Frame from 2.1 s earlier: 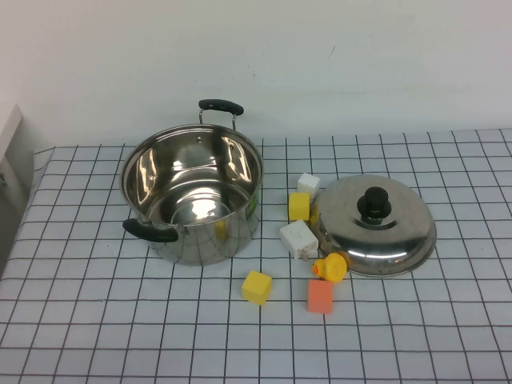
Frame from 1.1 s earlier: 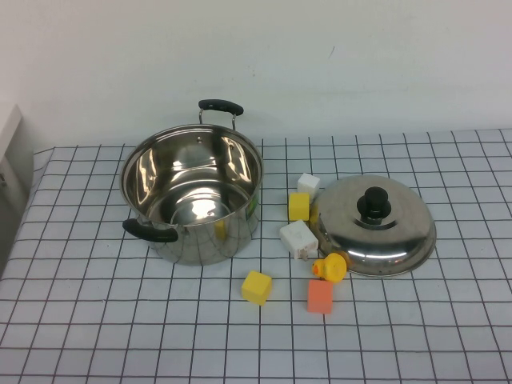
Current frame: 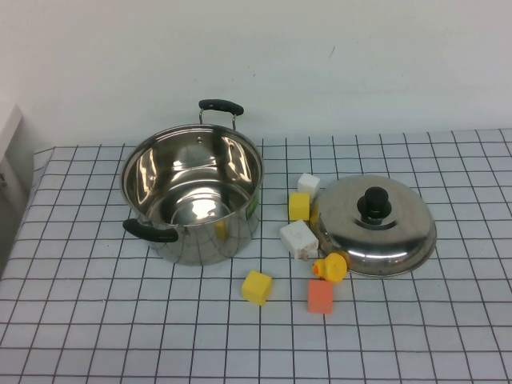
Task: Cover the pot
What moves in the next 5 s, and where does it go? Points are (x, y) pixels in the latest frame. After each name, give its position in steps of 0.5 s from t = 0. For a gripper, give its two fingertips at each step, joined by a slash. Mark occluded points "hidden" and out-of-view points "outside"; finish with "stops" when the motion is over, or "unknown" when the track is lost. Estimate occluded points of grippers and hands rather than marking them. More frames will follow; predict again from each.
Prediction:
steel pot lid with black knob: (374, 225) (374, 225) (374, 225) (374, 225) (374, 225) (373, 224) (373, 190) (341, 148) (263, 156) (211, 147) (204, 154)
yellow cube: (299, 206) (299, 206) (299, 206) (299, 206) (299, 206) (299, 206) (291, 206) (282, 206) hidden (282, 206) (282, 206)
robot's right gripper: outside outside (382, 158)/(424, 151) (376, 161)/(415, 154) (366, 185)/(399, 179) (359, 198)/(388, 192) (359, 166)/(380, 161) (336, 97)/(357, 83) (238, 125)/(256, 106) (191, 109)/(209, 96) (180, 119)/(197, 106)

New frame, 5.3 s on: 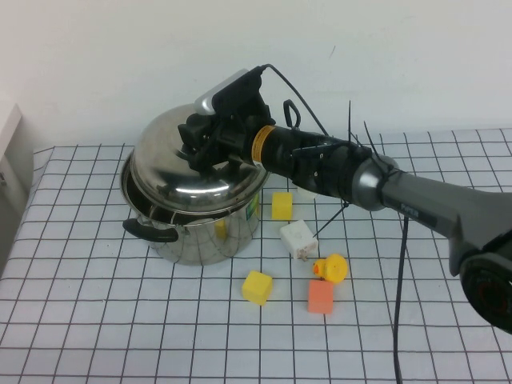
steel pot lid with black knob: (200, 158) (196, 157) (193, 160) (192, 167) (192, 171) stops
robot's right gripper: (183, 129)/(200, 117) (173, 133)/(190, 120) (175, 133)/(192, 120) (172, 138)/(189, 125) (173, 143)/(189, 130) (159, 141)/(188, 122) outside outside outside outside outside

